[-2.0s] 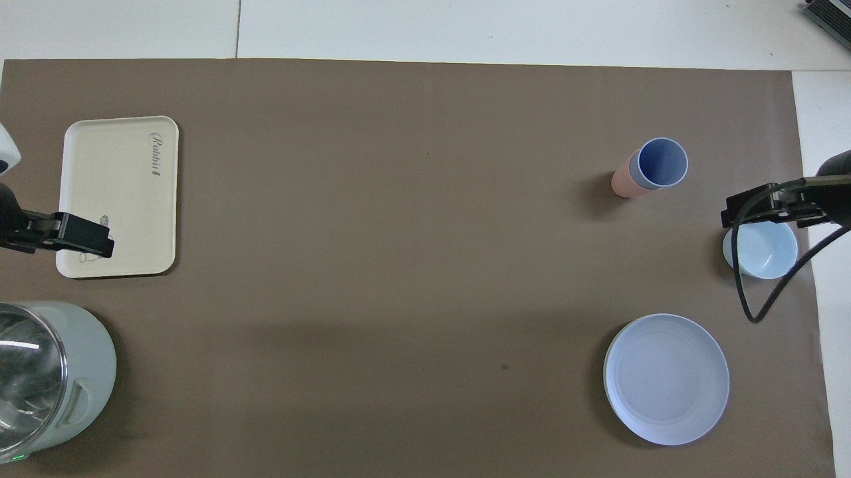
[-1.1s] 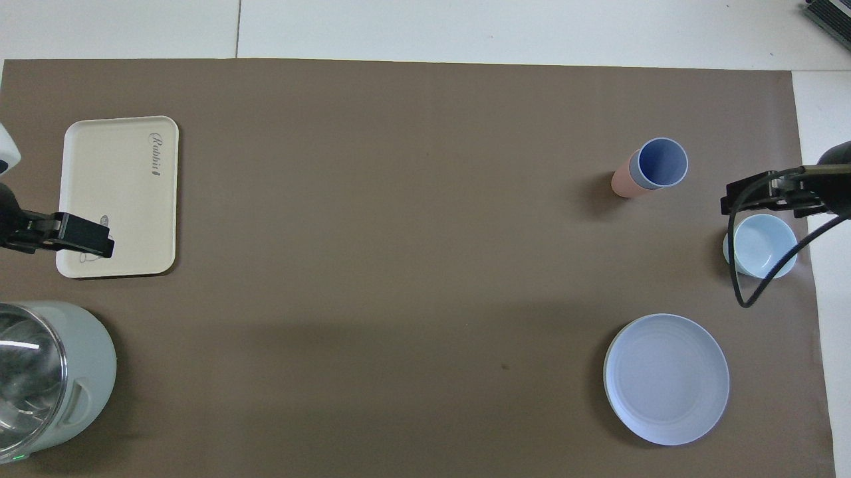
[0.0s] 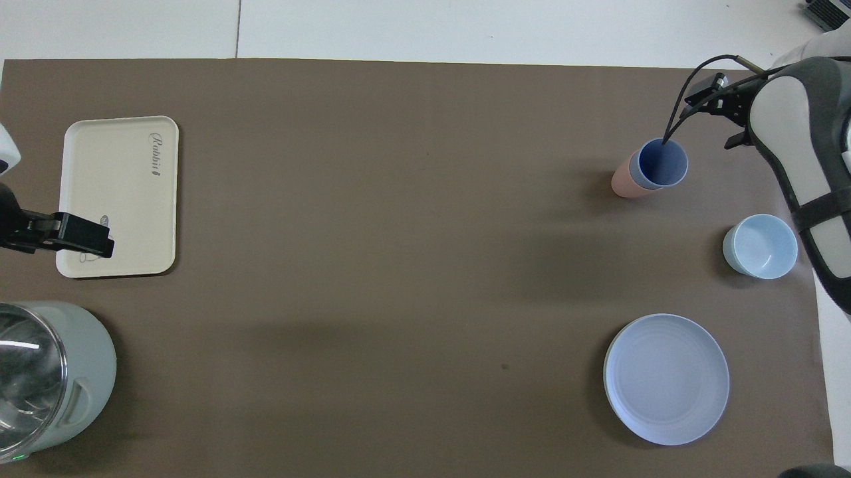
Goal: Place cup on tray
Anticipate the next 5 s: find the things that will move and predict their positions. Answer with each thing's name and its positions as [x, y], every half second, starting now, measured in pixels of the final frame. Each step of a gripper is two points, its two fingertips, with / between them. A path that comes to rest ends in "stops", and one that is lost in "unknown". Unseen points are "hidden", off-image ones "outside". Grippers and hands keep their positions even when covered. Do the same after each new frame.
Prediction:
blue cup: [654, 166] [654, 166] [654, 166] [652, 172] [630, 192] [566, 198] [491, 205] [450, 206] [425, 206] stops
pink cup: [645, 171] [645, 171] [645, 171] [644, 175] [622, 194] [562, 200] [491, 208] [450, 210] [426, 211] stops
robot's left gripper: [105, 248]/[32, 245] [105, 248]/[32, 245] [105, 248]/[32, 245] [105, 248]/[32, 245] [105, 248]/[32, 245] [105, 248]/[32, 245] [105, 248]/[32, 245] [189, 223]/[121, 232] [357, 175]/[301, 213] [408, 200]/[366, 225] [413, 208]/[395, 219]
robot's right gripper: [725, 142]/[684, 114] [688, 164]/[658, 132] [671, 180]/[644, 145] [650, 196]/[627, 158] [619, 212]/[604, 182] [560, 222]/[543, 189] [498, 237]/[483, 198] [462, 246]/[451, 203] [440, 244]/[433, 202] stops

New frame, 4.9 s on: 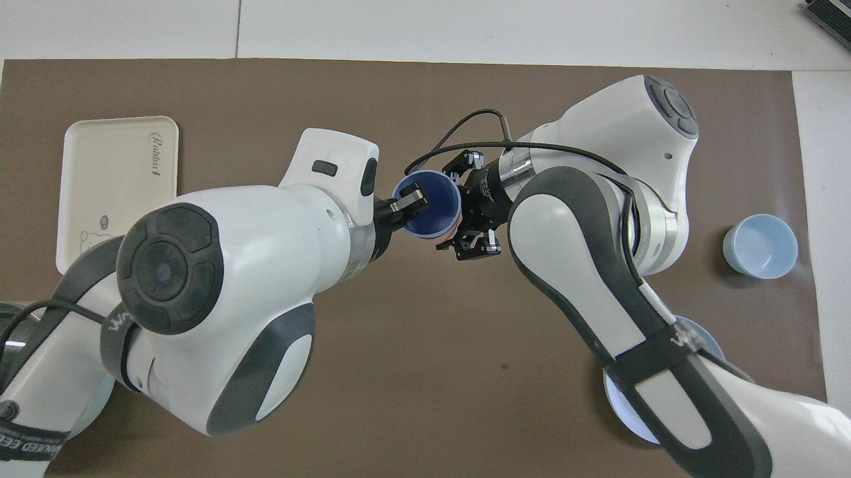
blue cup: [427, 204] [424, 198] [395, 184] [235, 160] [153, 176] [105, 190] [109, 197] stops
pink cup: [429, 210] [434, 207] [436, 208] [499, 185] [573, 195] [631, 204] [649, 208] [655, 209] [666, 206] stops
robot's left gripper: [414, 207]/[393, 220] [404, 211]/[400, 213] [370, 203]/[367, 205] [202, 172]/[199, 174] [79, 184]/[76, 186] [83, 197]/[81, 198] [88, 201]/[83, 202] [99, 185]/[54, 193] [154, 203]/[97, 199] [184, 222]/[125, 213] [114, 233]/[41, 222]
robot's right gripper: [441, 244]/[434, 201] [445, 240]/[439, 197] [445, 240]/[439, 197] [496, 218]/[494, 178] [576, 222]/[576, 186] [625, 228]/[624, 193] [641, 232]/[640, 198] [639, 233]/[638, 199] [662, 229]/[663, 187] [719, 235]/[706, 189] [753, 226]/[710, 196]

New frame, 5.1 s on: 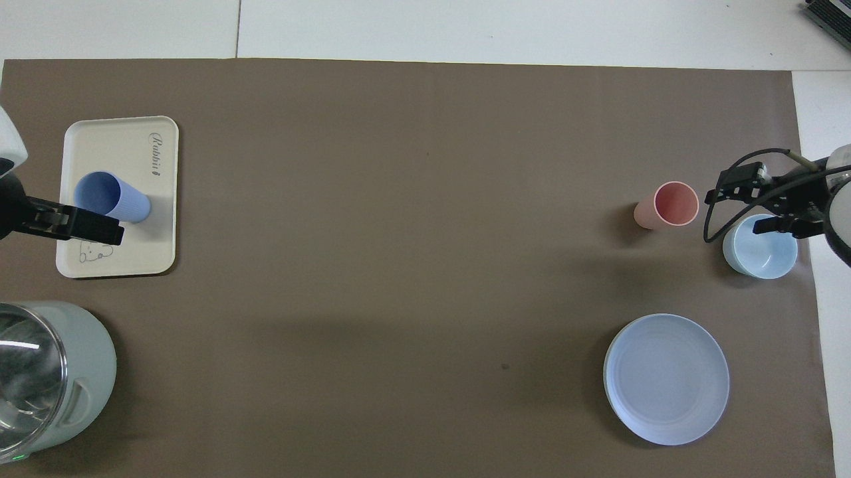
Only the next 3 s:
robot's right gripper: [755, 226]/[709, 199] [776, 220]/[712, 207] [823, 209]/[748, 199] [819, 215]/[743, 206] [816, 228]/[741, 219] [814, 236]/[739, 227] unknown

